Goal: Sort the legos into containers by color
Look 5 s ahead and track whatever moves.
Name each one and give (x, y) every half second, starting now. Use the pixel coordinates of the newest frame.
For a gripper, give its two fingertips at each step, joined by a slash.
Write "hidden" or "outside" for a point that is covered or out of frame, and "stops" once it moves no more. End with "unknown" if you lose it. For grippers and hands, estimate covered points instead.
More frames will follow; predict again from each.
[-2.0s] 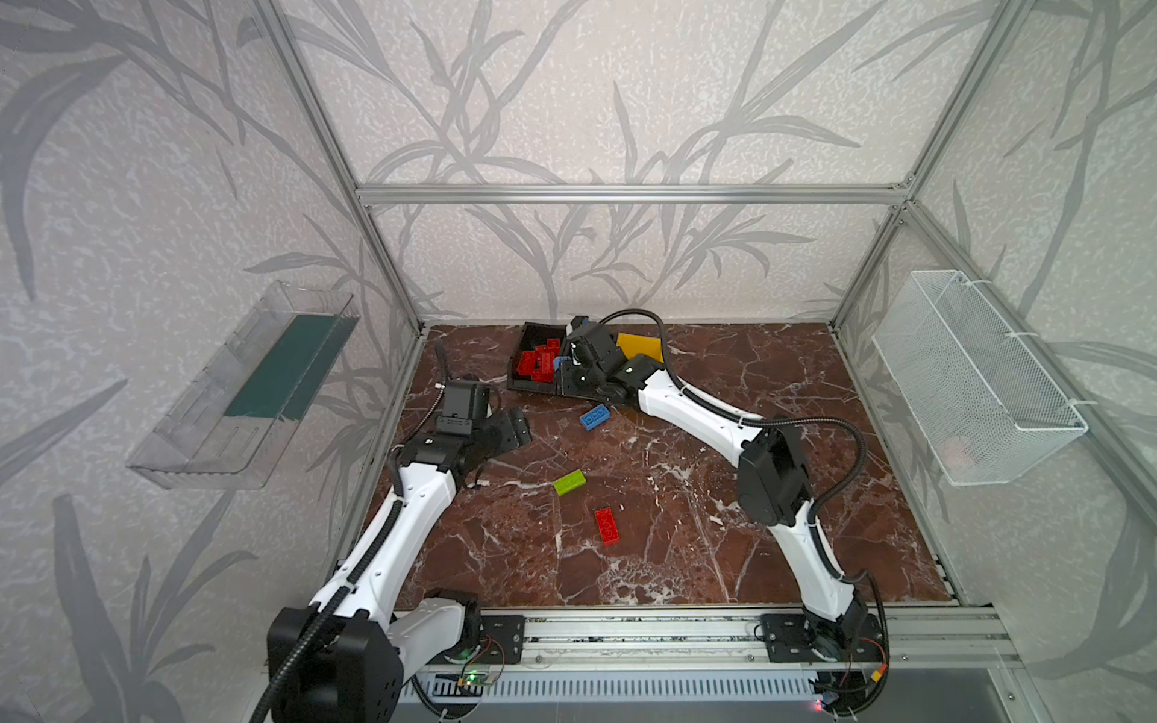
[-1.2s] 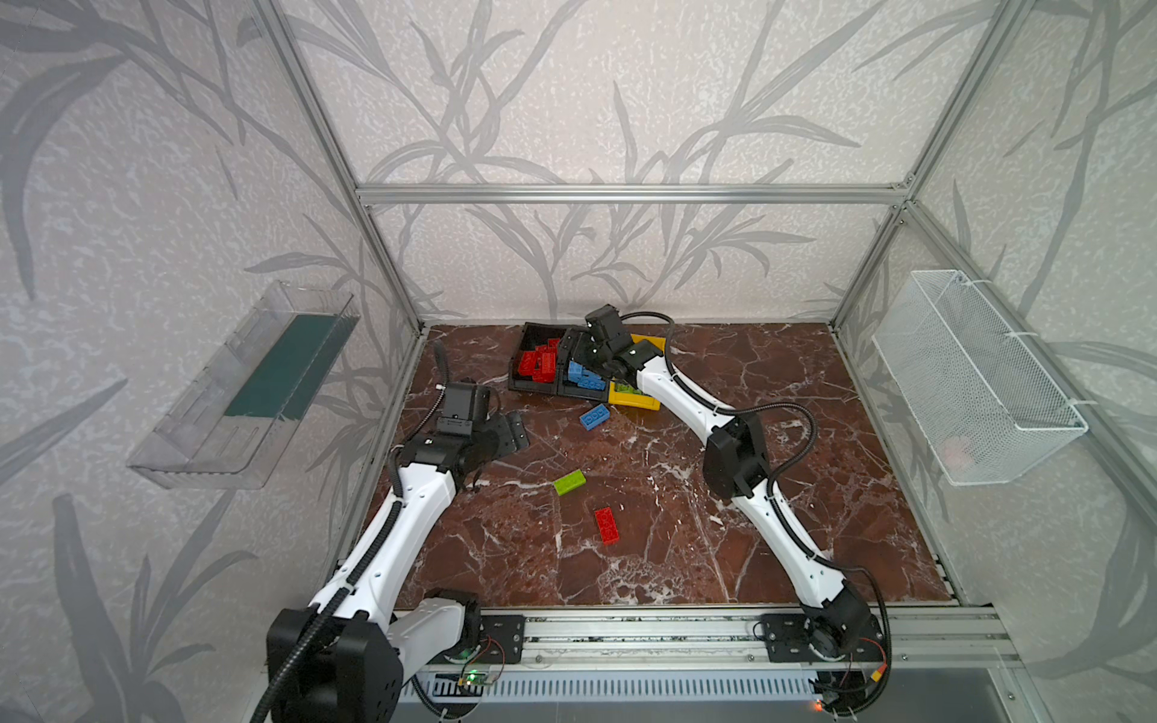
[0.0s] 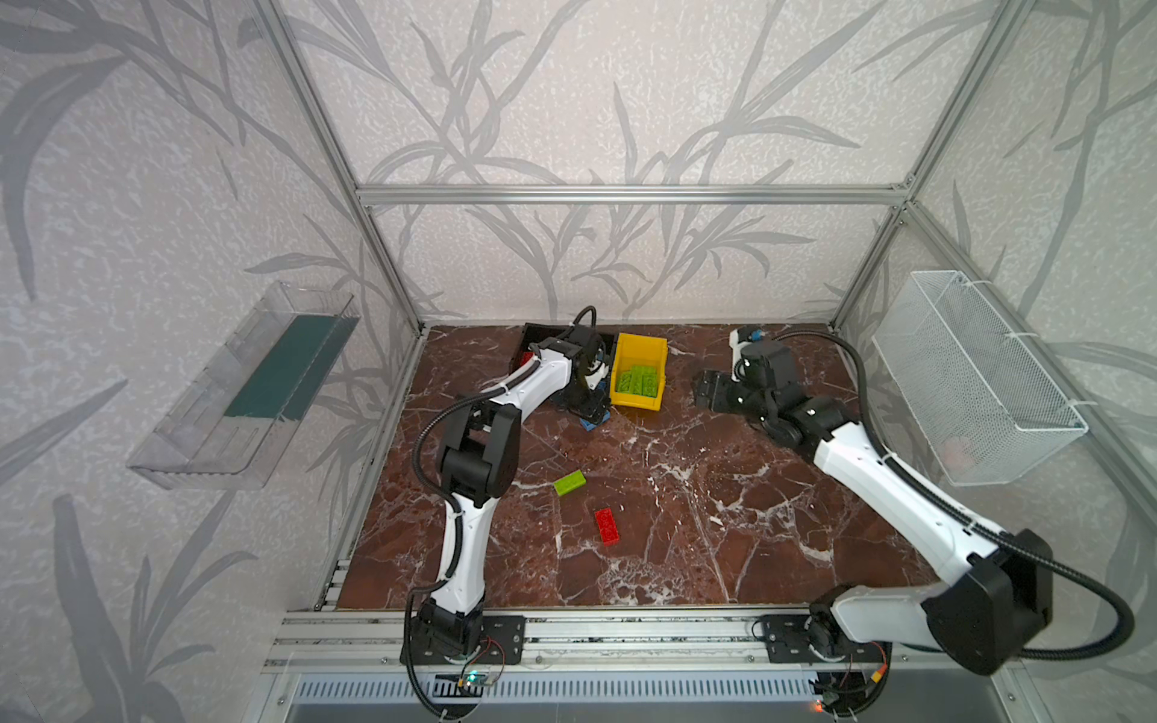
blue lego brick: (593, 416) hidden hidden hidden hidden (593, 419) (593, 420) hidden hidden hidden (588, 369)
robot's left gripper: (575, 409)/(602, 421) (584, 405)/(605, 419) (581, 414)/(598, 426) (576, 422)/(596, 437) (580, 427)/(600, 443) (585, 419)/(605, 434) (596, 422)/(605, 427) (587, 426)/(597, 431) (594, 353)/(605, 357) (581, 358)/(609, 360) (551, 349)/(584, 350)
robot's right gripper: (694, 379)/(731, 383) (723, 397)/(760, 403) (728, 401)/(764, 408) (729, 405)/(764, 411) (729, 410)/(764, 417) (729, 411)/(764, 418) (730, 413)/(764, 420) (731, 413)/(764, 420) (711, 436)/(744, 438) (682, 462)/(717, 460) (622, 517)/(658, 499)

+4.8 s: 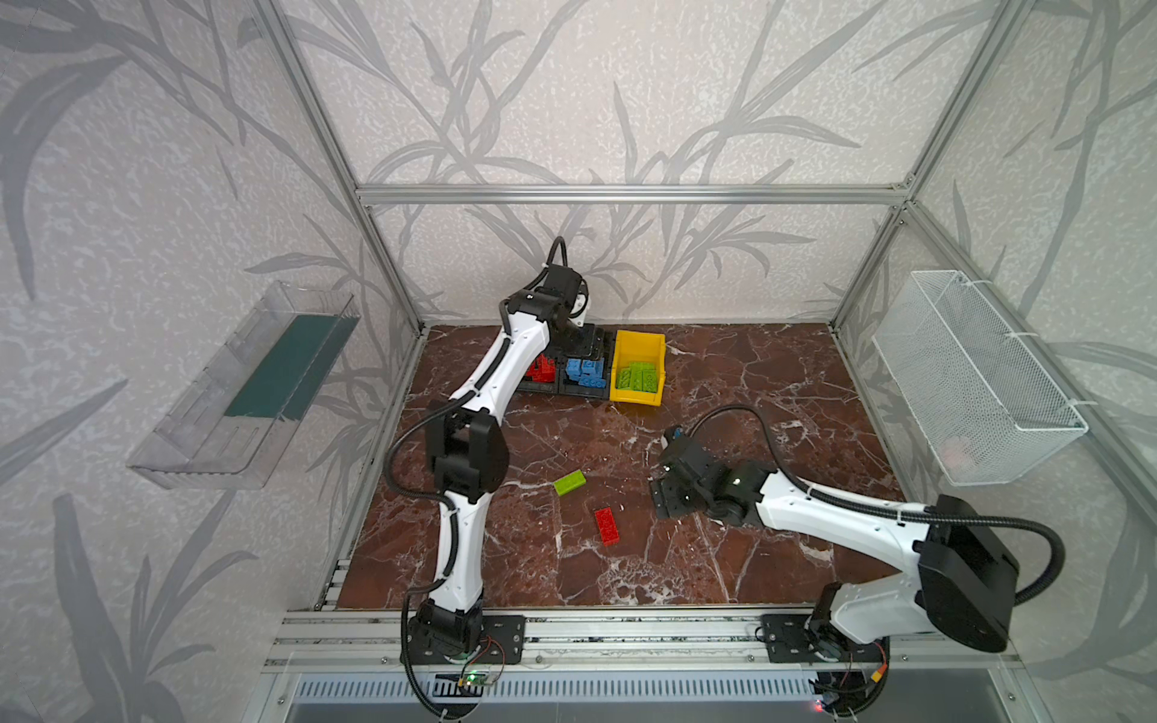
red lego brick: (606, 524) hidden hidden (591, 484) hidden hidden (548, 358) stops
robot's left gripper: (572, 351)/(601, 352) (511, 389)/(546, 383) (489, 422)/(524, 412) (490, 439)/(524, 429) (499, 473)/(531, 462) (500, 482)/(533, 471) (516, 480)/(554, 477) (537, 461)/(574, 473) (546, 475)/(572, 499) (556, 471)/(574, 493) (568, 474)/(574, 483)
robot's right gripper: (652, 495)/(688, 484) (596, 537)/(630, 514) (609, 538)/(620, 529) (592, 475)/(603, 468) (533, 365)/(544, 362) (522, 360)/(549, 363) (528, 322)/(562, 320) (618, 381)/(655, 369) (675, 447)/(713, 435) (689, 453)/(727, 444) (697, 450)/(733, 444)

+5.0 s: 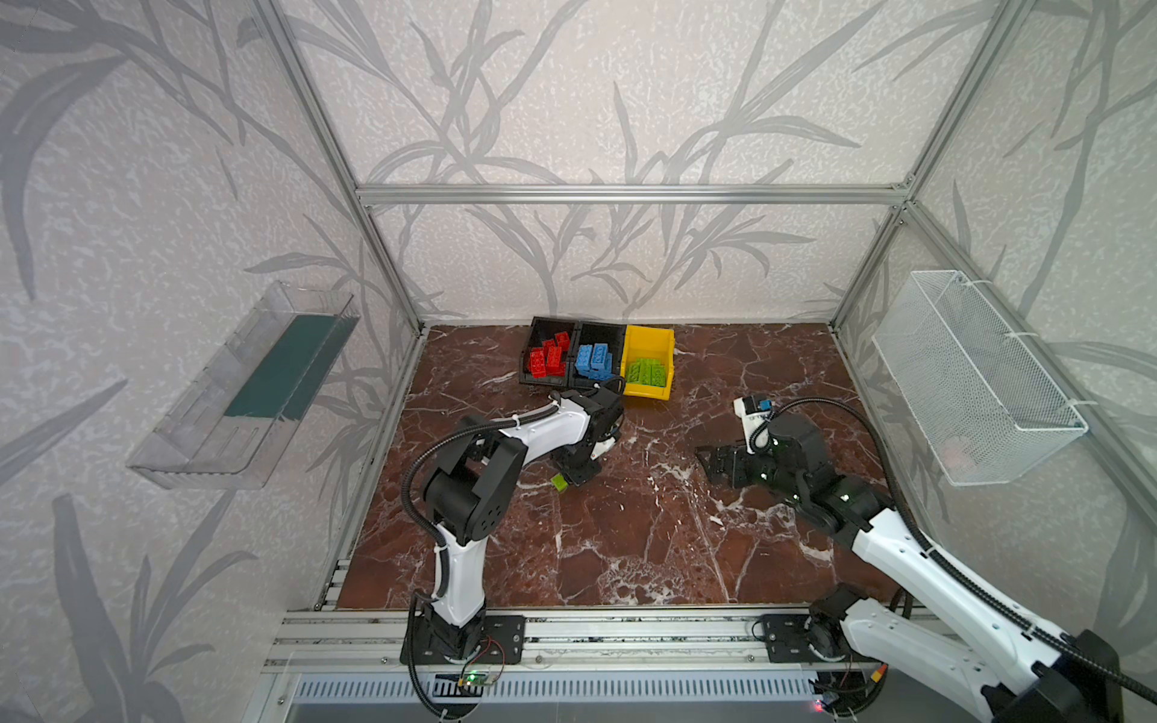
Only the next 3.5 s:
green lego brick: (566, 479) hidden hidden hidden (649, 369) stops
robot's left gripper: (568, 474)/(574, 483) (582, 451)/(590, 459) (647, 358)/(659, 363) (635, 347)/(671, 356) (513, 374)/(561, 373) (433, 450)/(480, 435) (445, 435)/(489, 425) (445, 424)/(489, 414)
robot's right gripper: (697, 450)/(733, 444) (710, 448)/(748, 446) (730, 461)/(769, 465) (738, 463)/(779, 468) (760, 459)/(807, 465) (786, 452)/(833, 463) (758, 415)/(802, 417) (745, 422)/(787, 418)

